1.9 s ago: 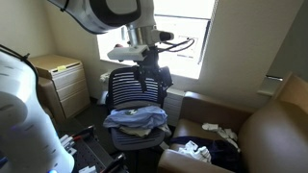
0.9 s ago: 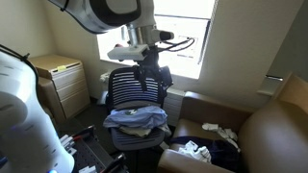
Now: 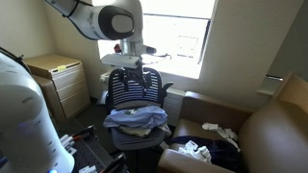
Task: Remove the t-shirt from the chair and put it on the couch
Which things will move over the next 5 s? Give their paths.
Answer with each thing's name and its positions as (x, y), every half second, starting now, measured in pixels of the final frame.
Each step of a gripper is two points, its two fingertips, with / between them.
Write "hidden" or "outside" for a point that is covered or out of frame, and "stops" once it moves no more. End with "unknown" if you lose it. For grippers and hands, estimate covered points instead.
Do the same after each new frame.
gripper: (145, 95)/(128, 91) (121, 98)/(105, 94) (129, 91)/(114, 87) (119, 98)/(110, 90) (116, 107)/(108, 98) (109, 106)/(103, 96) (116, 116)/(111, 107) (120, 113)/(116, 104) (130, 126)/(127, 118) (134, 120)/(131, 112) (137, 130)/(135, 121)

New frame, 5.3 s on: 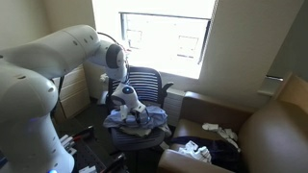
light blue t-shirt: (137, 118) (137, 118) (137, 118) (137, 118) (137, 118) (137, 118) (138, 117) (144, 113) (157, 103) (179, 102) (201, 116)
gripper: (140, 125)/(138, 117) (138, 138)/(137, 129) (137, 132)/(135, 123) (138, 128)/(135, 120) (137, 125)/(134, 118) (136, 129)/(135, 126) (140, 125)/(140, 125) (154, 104)/(154, 104) (168, 77)/(168, 77) (188, 63)/(188, 63) (218, 67)/(218, 67)

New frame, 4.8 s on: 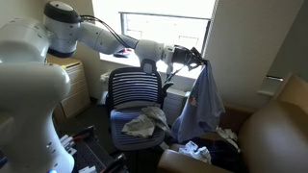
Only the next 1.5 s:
light blue t-shirt: (200, 109) (203, 127) (189, 133) (190, 145)
gripper: (208, 62)/(208, 62) (209, 72)/(209, 72) (201, 109)/(201, 109) (207, 131)/(209, 129)

